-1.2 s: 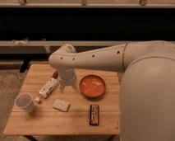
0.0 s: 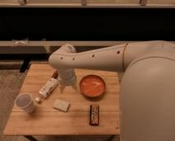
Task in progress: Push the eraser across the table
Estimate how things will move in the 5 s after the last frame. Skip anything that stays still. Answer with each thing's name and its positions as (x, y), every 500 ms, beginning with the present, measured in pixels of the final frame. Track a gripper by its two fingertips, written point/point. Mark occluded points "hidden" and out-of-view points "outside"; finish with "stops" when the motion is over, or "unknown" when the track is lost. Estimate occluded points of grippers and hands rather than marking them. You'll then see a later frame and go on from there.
robot's right gripper: (62, 93)/(79, 92) (62, 93)/(79, 92) (62, 93)/(79, 92) (71, 97)/(87, 97) (80, 103)/(95, 105) (83, 107)/(98, 110) (83, 109)/(98, 113) (85, 111)/(100, 115) (86, 111)/(101, 116) stops

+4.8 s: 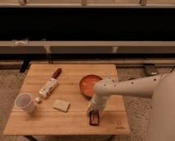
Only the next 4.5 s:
black eraser with printed label: (94, 115) (94, 115) (88, 114) (80, 114) (73, 114) (70, 114) (67, 114) (64, 113) (62, 113) (62, 112)
beige rectangular sponge: (61, 105) (61, 105) (61, 105) (60, 105) (59, 105) (57, 105) (55, 105) (53, 105) (50, 105) (49, 105)
robot's right gripper: (86, 112)/(101, 116) (85, 111)/(99, 115) (78, 110)/(92, 113) (70, 111)/(85, 112) (63, 111)/(78, 111) (59, 113)/(74, 112) (56, 113)/(71, 112) (54, 113)/(69, 112) (50, 111)/(65, 110) (56, 104)/(71, 104)

